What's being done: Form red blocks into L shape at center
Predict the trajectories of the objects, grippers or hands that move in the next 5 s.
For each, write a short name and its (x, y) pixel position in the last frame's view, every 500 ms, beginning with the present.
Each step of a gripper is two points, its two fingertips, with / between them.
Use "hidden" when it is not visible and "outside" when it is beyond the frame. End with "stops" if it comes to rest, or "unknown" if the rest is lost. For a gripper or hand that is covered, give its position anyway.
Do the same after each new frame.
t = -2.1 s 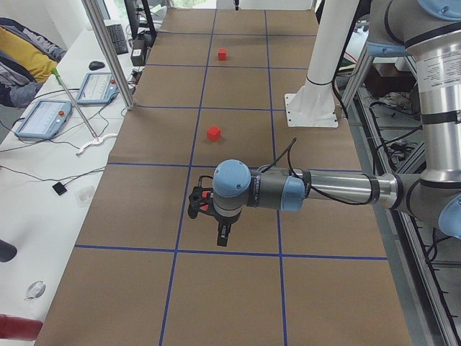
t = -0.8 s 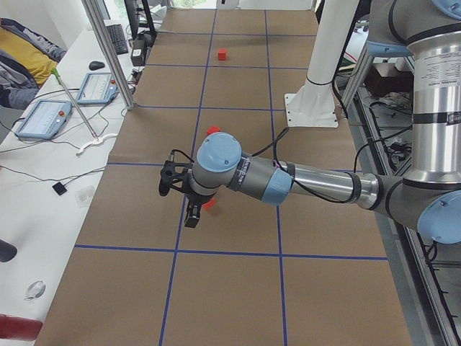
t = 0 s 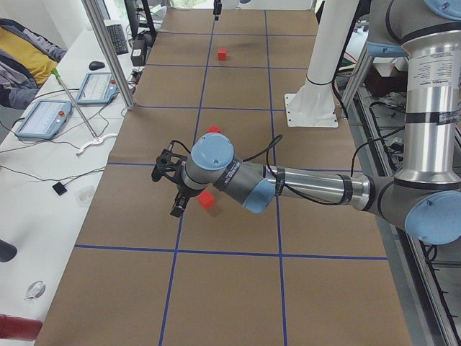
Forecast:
red cube: (222, 54) (222, 54) (222, 54) (222, 54) (221, 54) (222, 59) (225, 71) (228, 83) (231, 92) (235, 101) (236, 104)
robot's right gripper: (217, 20)/(215, 15) (218, 43)/(217, 36) (218, 52)/(218, 45) (219, 56)/(219, 48) (219, 56)/(219, 52) (216, 54)/(216, 50) (217, 67)/(217, 63) (225, 87)/(226, 81) (229, 100)/(230, 94) (232, 105)/(233, 99) (232, 107)/(233, 101)

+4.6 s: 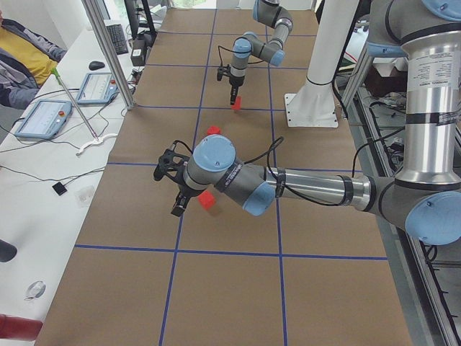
robot's left gripper: (176, 209)/(187, 185) (175, 209)/(187, 185) (175, 209)/(187, 185) (173, 200)/(185, 177) (175, 160)/(187, 141) (189, 143)/(199, 127) (198, 134)/(206, 121) (203, 135)/(211, 124) (205, 136)/(213, 125) (208, 135)/(214, 128) (212, 129)/(217, 122)
robot's right gripper: (232, 106)/(233, 100) (232, 108)/(233, 101) (232, 108)/(233, 100) (221, 95)/(223, 85) (198, 49)/(199, 40) (203, 20)/(201, 13) (216, 17)/(215, 10) stops

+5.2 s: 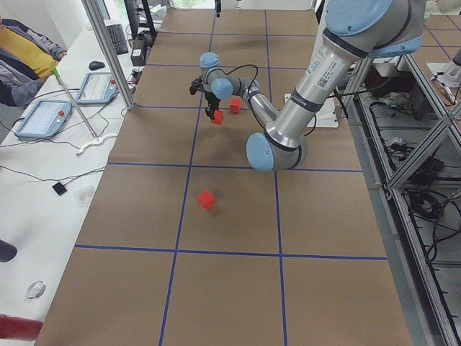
red cube: (217, 117) (220, 106) (224, 104) stops
robot's left gripper: (213, 120)/(217, 113) (216, 105)/(218, 98) (221, 104)/(222, 98) stops

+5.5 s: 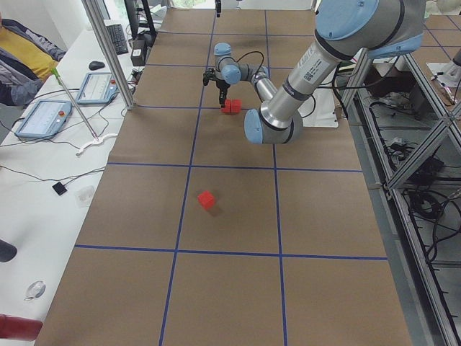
robot's left gripper: (223, 108)/(224, 102) (223, 108)/(225, 101) (222, 105)/(224, 94) (218, 106)/(222, 94) (217, 129)/(224, 116) (214, 166)/(223, 152) (204, 195)/(219, 182) (194, 201)/(211, 189) (193, 205)/(210, 193) (195, 205)/(210, 193) (197, 204)/(210, 193)

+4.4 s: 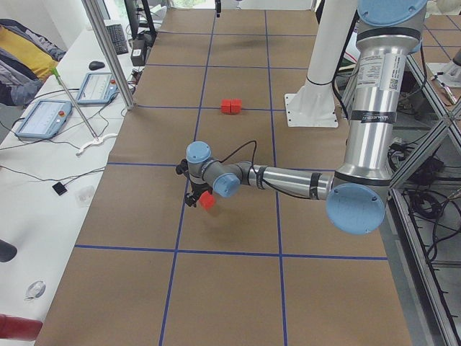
red cube: (206, 200) (207, 200) (207, 200) (207, 189) (205, 172) (202, 153) (202, 142) (206, 136) (211, 124) (217, 113) (224, 112)
robot's left gripper: (194, 206)/(210, 194) (197, 204)/(210, 193) (199, 203)/(212, 193) (202, 193)/(211, 186) (195, 171)/(205, 165) (195, 151)/(205, 146) (196, 143)/(206, 140) (202, 136)/(212, 136) (205, 118)/(215, 119) (213, 112)/(223, 112) (220, 110)/(229, 110)

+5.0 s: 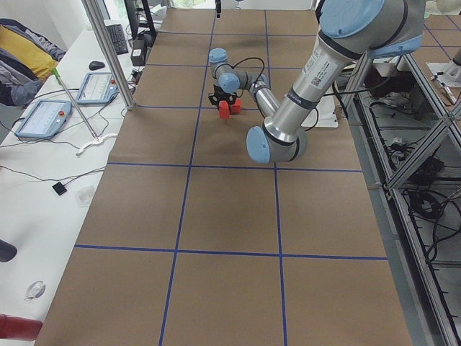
robot's left gripper: (219, 110)/(229, 110) (222, 110)/(231, 109) (222, 109)/(231, 108) (222, 109)/(231, 109) (222, 110)/(231, 109) (222, 111)/(231, 111) (220, 110)/(231, 109) (217, 108)/(233, 107) (207, 103)/(224, 102) (181, 127)/(199, 125) (163, 173)/(183, 167)

